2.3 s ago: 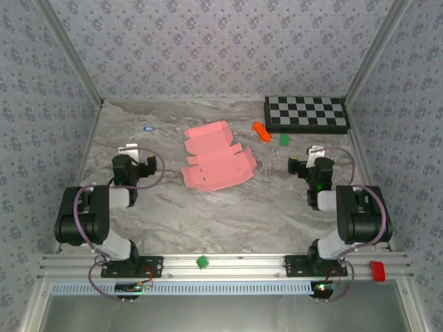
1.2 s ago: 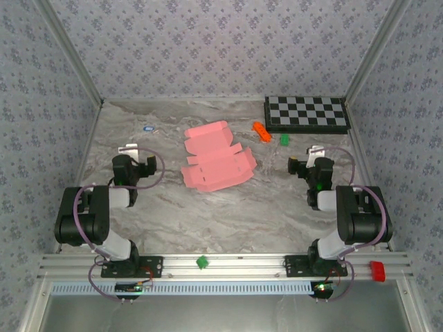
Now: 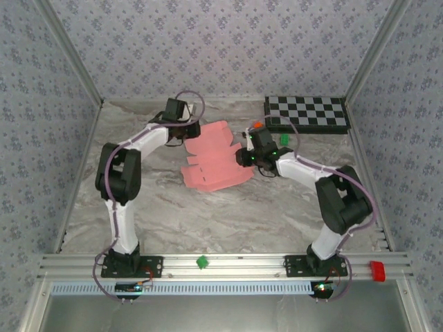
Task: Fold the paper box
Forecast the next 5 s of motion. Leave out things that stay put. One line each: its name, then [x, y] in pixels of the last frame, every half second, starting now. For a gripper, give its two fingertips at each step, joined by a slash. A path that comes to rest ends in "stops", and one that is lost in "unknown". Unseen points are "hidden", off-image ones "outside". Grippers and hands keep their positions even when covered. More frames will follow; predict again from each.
pink paper box: [217, 158] [216, 159] [214, 164] [213, 173] [214, 176] [214, 176] [213, 175] [213, 181] [214, 186] stops
robot's left gripper: [197, 131]/[198, 131] [202, 138]/[202, 138] [193, 155]/[193, 155] [191, 179]/[191, 179] [201, 187]/[201, 187] [200, 168]/[200, 168] [198, 175]/[198, 175] [202, 190]/[202, 190] [209, 195]/[209, 195] [198, 165]/[206, 163] [191, 155]/[200, 153]
robot's right gripper: [239, 156]/[245, 155] [229, 165]/[229, 165] [230, 170]/[230, 170] [232, 169]/[232, 169] [229, 164]/[229, 164] [238, 166]/[238, 166] [240, 174]/[241, 174] [230, 164]/[231, 164] [225, 166]/[225, 166] [226, 164]/[226, 164] [226, 172]/[226, 172]

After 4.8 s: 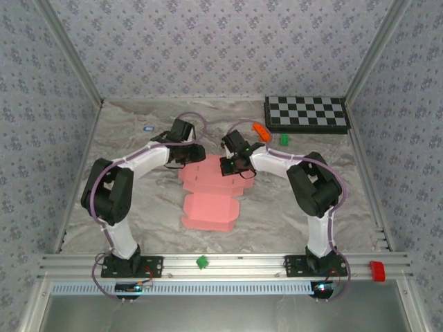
robot's left gripper: [193, 158]/[202, 156] [190, 154]/[200, 152] [186, 157]/[198, 155] [189, 156]/[198, 155] [194, 149]/[203, 148] [201, 151]/[209, 150] [195, 148]/[205, 147] [175, 168]/[187, 166] [175, 184]/[186, 181] [181, 184]/[190, 181] [188, 183]/[195, 180]

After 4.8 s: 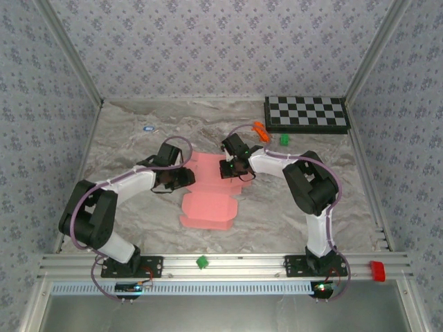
robot's left gripper: [184, 183]/[192, 180] [191, 185]/[198, 183] [191, 180]/[199, 178] [198, 171]/[200, 171] [211, 187]/[211, 187] [209, 188]/[209, 188] [209, 188]/[209, 188] [209, 188]/[210, 188] [209, 188]/[210, 188] [209, 188]/[209, 188] [206, 184]/[209, 184]
robot's right gripper: [225, 173]/[225, 173] [225, 173]/[225, 173] [225, 173]/[225, 173] [229, 173]/[230, 173] [236, 174]/[236, 174] [239, 167]/[245, 167] [234, 149]/[242, 147] [231, 153]/[238, 151] [231, 157]/[237, 155] [232, 159]/[234, 158] [235, 154]/[235, 154]

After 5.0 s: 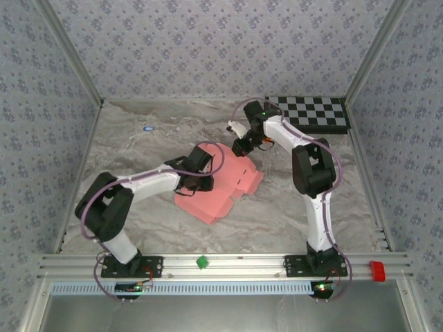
pink paper box: [219, 182] [220, 178] [221, 173] stops
robot's left gripper: [206, 184]/[209, 184] [191, 197]/[191, 197] [197, 193]/[197, 193] [201, 189]/[201, 189] [204, 187]/[205, 187] [205, 187]/[205, 187] [205, 187]/[205, 187] [178, 171]/[191, 167] [158, 161]/[171, 156] [170, 155]/[182, 153] [177, 156]/[186, 155]
robot's right gripper: [235, 154]/[235, 154] [235, 149]/[235, 149] [233, 141]/[233, 141] [228, 145]/[228, 144] [224, 145]/[224, 145] stops

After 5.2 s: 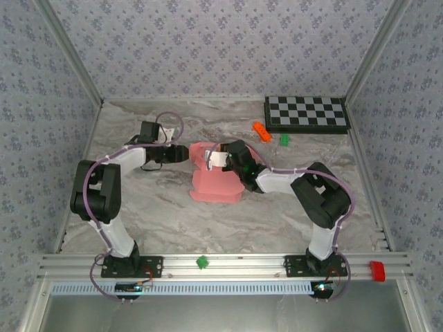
robot's left gripper: [179, 156]/[188, 155] [185, 159]/[192, 158] [190, 159]/[196, 158] [195, 158]/[200, 157] [199, 158]/[205, 157] [200, 156]/[206, 156] [200, 155]/[207, 155] [202, 154]/[208, 155] stops

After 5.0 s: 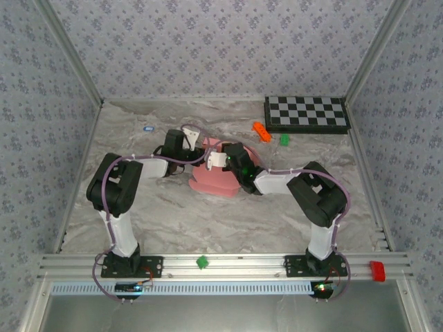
robot's left gripper: [204, 152]/[208, 153] [203, 153]/[209, 155] [203, 153]/[209, 154] [204, 153]/[206, 153] [203, 150]/[204, 151] [197, 153]/[199, 153] [192, 163]/[193, 163] [191, 170]/[192, 170] stops
robot's right gripper: [224, 146]/[224, 146] [223, 146]/[223, 146] [223, 146]/[223, 146] [223, 146]/[223, 146] [221, 149]/[224, 138] [219, 141]/[226, 127] [223, 130]/[238, 119] [231, 137]/[243, 131] [232, 133]/[233, 133] [231, 138]/[231, 138] [226, 143]/[226, 143]

